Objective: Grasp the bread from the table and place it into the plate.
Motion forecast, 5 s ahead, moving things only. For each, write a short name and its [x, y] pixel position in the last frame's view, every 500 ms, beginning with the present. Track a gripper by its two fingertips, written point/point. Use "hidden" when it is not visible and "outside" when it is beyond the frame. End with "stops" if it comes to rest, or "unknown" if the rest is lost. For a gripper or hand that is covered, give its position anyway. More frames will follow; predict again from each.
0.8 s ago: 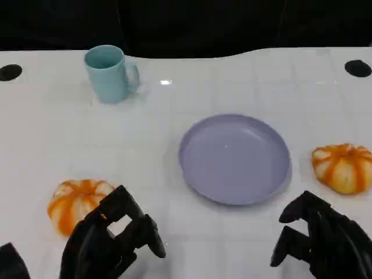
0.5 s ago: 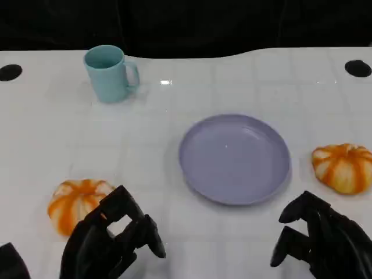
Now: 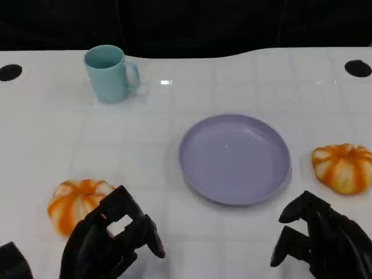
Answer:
orange-striped round bread: [83, 208] [83, 208] [83, 208] [83, 208] [83, 208] [83, 208] [83, 208] [85, 208] [90, 196] [101, 181] [120, 159]
left gripper: [162, 256]/[146, 225] [165, 232]/[158, 197] [150, 230]/[156, 178] [114, 225]/[129, 154] [98, 225]/[114, 157] [89, 224]/[105, 170] [86, 218]/[103, 181] [91, 211]/[108, 180] [99, 203]/[108, 178] [112, 189]/[115, 168] [135, 167]/[133, 146]

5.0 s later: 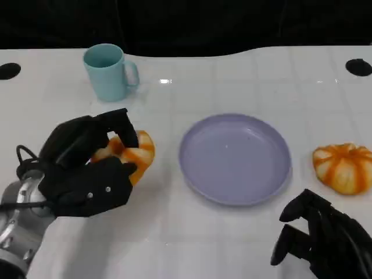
orange-striped round bread: [120, 159] [152, 144] [183, 128] [210, 133] [232, 139] [231, 152] [219, 168] stops
left gripper: [135, 167]/[133, 146] [165, 153]/[164, 132] [195, 138]/[196, 117] [218, 143]/[224, 124] [237, 148]/[248, 130] [236, 152]/[255, 131] [231, 153]/[257, 106] [227, 148]/[247, 100] [220, 149]/[231, 101] [199, 174]/[196, 131] [180, 201]/[164, 162]

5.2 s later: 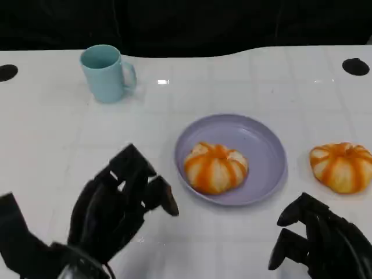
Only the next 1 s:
left gripper: [176, 214]/[155, 175] [170, 246]/[145, 206] [169, 252]/[145, 212]

